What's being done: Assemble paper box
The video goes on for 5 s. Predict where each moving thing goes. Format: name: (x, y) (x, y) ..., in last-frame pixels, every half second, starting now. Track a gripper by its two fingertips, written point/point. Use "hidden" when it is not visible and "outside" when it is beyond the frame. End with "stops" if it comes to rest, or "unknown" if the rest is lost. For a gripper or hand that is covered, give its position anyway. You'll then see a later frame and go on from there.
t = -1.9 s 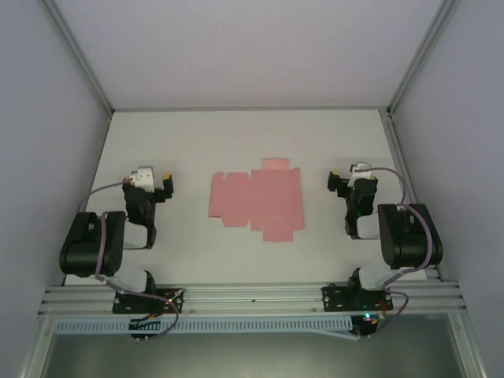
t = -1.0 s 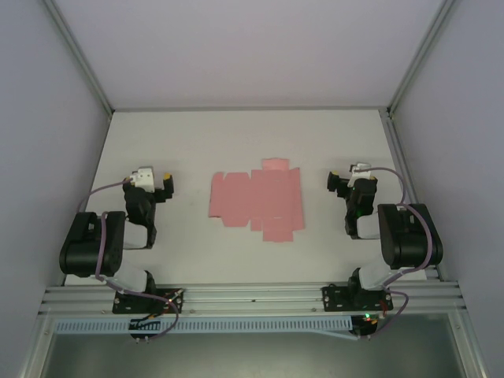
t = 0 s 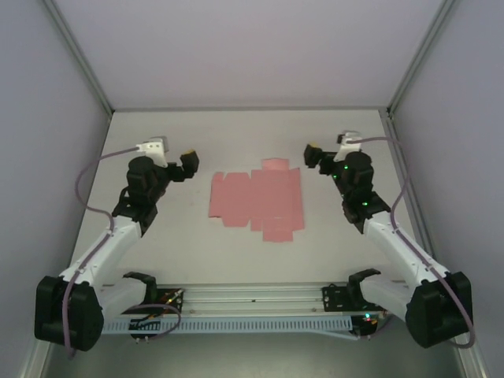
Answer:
pink paper box: (260, 198) (260, 198) (261, 199) (261, 196) (263, 185) (261, 156) (265, 148) (263, 147) (257, 165) (254, 187) (251, 196)
robot's left gripper: (165, 152)/(191, 149) (192, 181)/(217, 178) (205, 193)/(227, 190) (214, 194)/(230, 192) (228, 183)/(228, 183) (228, 156)/(228, 156) (224, 148)/(224, 148) (221, 146)/(221, 146) (177, 163)/(204, 160) (185, 160)/(212, 157) (195, 154)/(219, 151)
robot's right gripper: (312, 142)/(341, 143) (264, 184)/(283, 182) (282, 195)/(297, 196) (282, 191)/(295, 193) (282, 190)/(297, 193) (307, 160)/(325, 163) (302, 166)/(312, 164) (305, 161)/(305, 161) (294, 187)/(294, 187) (286, 171)/(286, 171) (278, 170)/(278, 170)

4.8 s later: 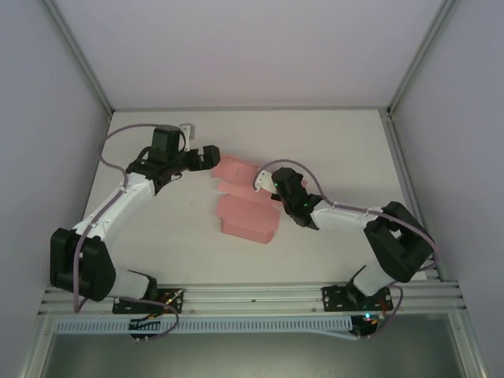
pink paper box: (252, 197) (249, 195) (246, 192) (243, 187) (243, 184) (244, 184) (246, 186) (249, 186) (252, 186) (255, 187) (257, 190)
robot's left gripper: (190, 155)/(216, 151) (202, 160)/(226, 159) (214, 162)/(238, 161) (189, 168)/(210, 164) (190, 170)/(209, 163) (212, 169)/(228, 170) (216, 172)/(236, 174) (198, 163)/(221, 164) (165, 160)/(190, 155) (183, 163)/(205, 158) (211, 169)/(226, 172)
robot's right gripper: (280, 170)/(280, 170) (276, 169)/(276, 169) (275, 169)/(275, 169) (280, 165)/(280, 165) (279, 167)/(279, 167) (280, 169)/(280, 168) (279, 171)/(279, 171) (283, 168)/(283, 168) (274, 160)/(274, 160) stops

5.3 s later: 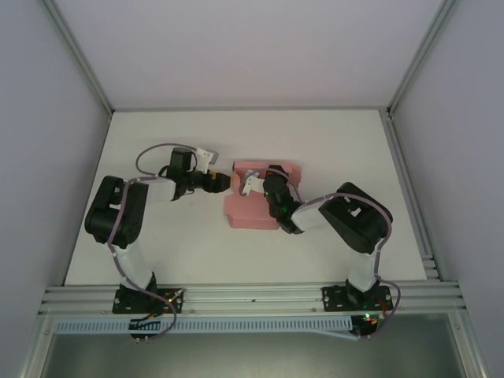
pink paper box: (257, 193) (257, 193) (256, 193) (254, 192) (250, 186) (248, 177) (253, 178) (253, 183) (245, 177) (240, 174) (239, 173)
robot's left gripper: (219, 175)/(232, 179) (220, 179)/(232, 183) (226, 175)/(237, 179) (230, 175)/(237, 177) (232, 171)/(232, 171) (227, 163)/(227, 163) (241, 161)/(241, 161) (252, 158)/(252, 158) (247, 152)/(247, 152) (220, 160)/(220, 160) (217, 159)/(217, 159)
robot's right gripper: (272, 164)/(272, 164) (273, 164)/(273, 164) (272, 166)/(272, 166) (271, 168)/(271, 167) (268, 170)/(268, 170) (268, 157)/(295, 140) (309, 137)/(337, 139) (262, 150)/(284, 147) (257, 148)/(277, 147) (286, 142)/(313, 142) (274, 156)/(300, 152)

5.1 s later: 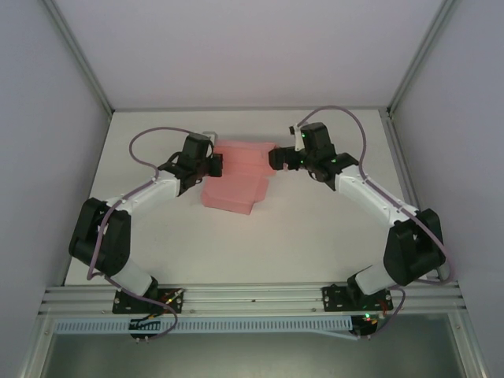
robot's right gripper: (272, 154)/(298, 150) (275, 149)/(301, 142) (260, 154)/(284, 147) (264, 145)/(289, 143) (287, 181)/(314, 180) (276, 155)/(303, 153) (263, 160)/(289, 155) (275, 157)/(303, 153) (309, 148)/(333, 152) (264, 159)/(281, 156) (261, 156)/(279, 151)

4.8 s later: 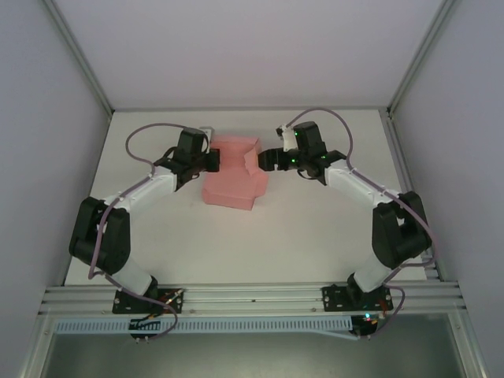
pink paper box: (235, 172) (236, 172) (237, 171) (247, 164) (241, 169) (233, 175) (227, 184) (227, 203) (232, 201) stops
robot's left gripper: (217, 155)/(217, 155) (219, 156)/(219, 156) (219, 156)/(219, 156) (222, 153)/(222, 153) (220, 150)/(220, 150) (222, 147)/(222, 147) (224, 158)/(224, 158) (230, 179)/(230, 180) (241, 166)/(242, 187) (189, 116)/(219, 126) (162, 159)/(189, 154)
robot's right gripper: (258, 158)/(275, 154) (266, 161)/(281, 154) (254, 157)/(265, 151) (267, 141)/(269, 141) (271, 138)/(273, 138) (245, 152)/(270, 144) (298, 159)/(327, 163) (318, 182)/(347, 190) (311, 184)/(340, 190) (266, 182)/(290, 175) (230, 186)/(243, 175)

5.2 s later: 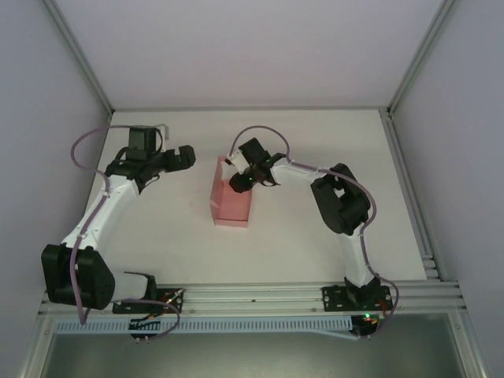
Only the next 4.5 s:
pink paper box: (231, 198) (243, 178) (247, 179) (248, 180) (248, 177) (248, 170) (249, 157) (247, 163) (245, 178) (245, 191)
robot's left gripper: (161, 158)/(188, 152) (162, 155)/(189, 149) (181, 156)/(205, 156) (212, 155)/(230, 167) (220, 163)/(225, 167) (225, 159)/(225, 159) (231, 137)/(231, 137) (233, 152)/(233, 152) (224, 169)/(240, 170) (211, 169)/(236, 171)
robot's right gripper: (231, 183)/(237, 177) (262, 180)/(262, 180) (266, 188)/(276, 188) (264, 162)/(284, 154) (269, 160)/(274, 158) (272, 158)/(272, 158) (271, 141)/(271, 141) (269, 156)/(269, 156) (270, 172)/(270, 172) (265, 183)/(270, 183)

